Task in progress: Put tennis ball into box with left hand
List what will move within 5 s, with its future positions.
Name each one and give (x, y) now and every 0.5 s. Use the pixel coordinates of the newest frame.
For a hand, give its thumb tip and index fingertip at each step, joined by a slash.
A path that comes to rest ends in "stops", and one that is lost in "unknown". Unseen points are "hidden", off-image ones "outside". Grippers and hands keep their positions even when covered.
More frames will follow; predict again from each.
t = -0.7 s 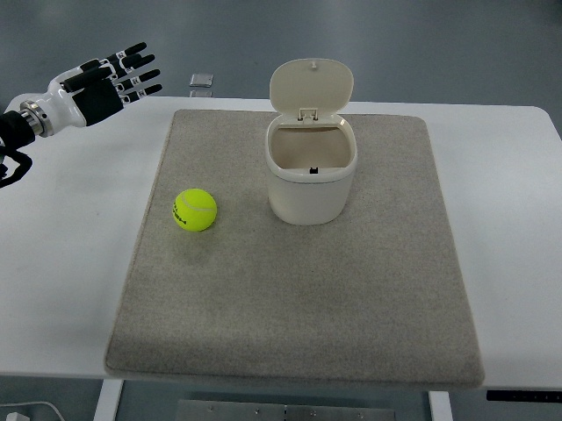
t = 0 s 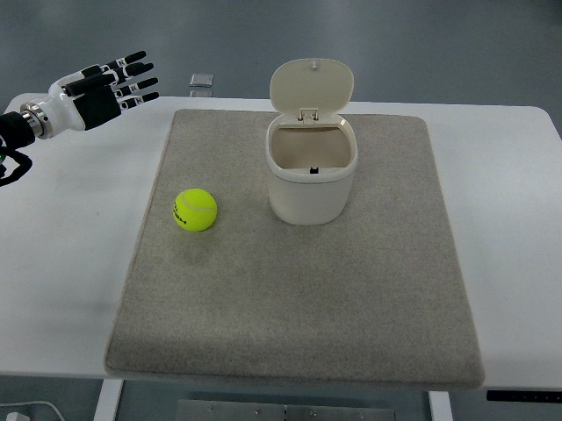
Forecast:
yellow tennis ball: (195, 210) (195, 210) (195, 210) (195, 210) (195, 210) (195, 210) (194, 210) (194, 206) (208, 172) (244, 134) (282, 134)
left robot hand: (113, 77)/(144, 54) (126, 109)/(156, 64) (138, 140)/(167, 75) (146, 185)/(189, 118) (158, 217)/(212, 158) (171, 231)/(228, 180) (175, 232)/(226, 190) (177, 223)/(216, 196) (190, 189)/(233, 160) (223, 151)/(271, 122) (258, 147)/(313, 112)

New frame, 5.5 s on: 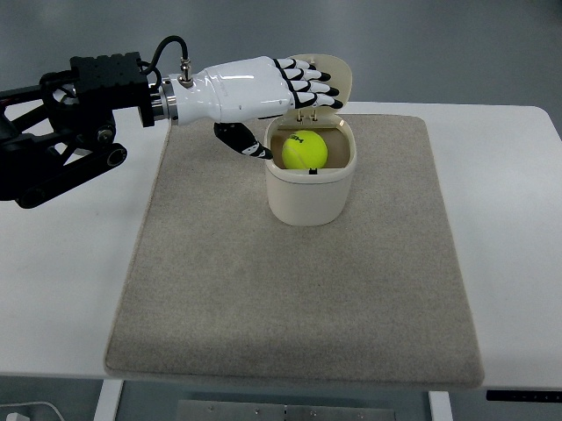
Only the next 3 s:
yellow tennis ball: (305, 152) (323, 163) stops
left robot hand: (271, 156)/(342, 105) (218, 149)/(278, 74) (181, 143)/(215, 49) (170, 127)/(187, 49) (164, 96)/(170, 48) (151, 82)/(161, 58) (146, 83)/(159, 66)

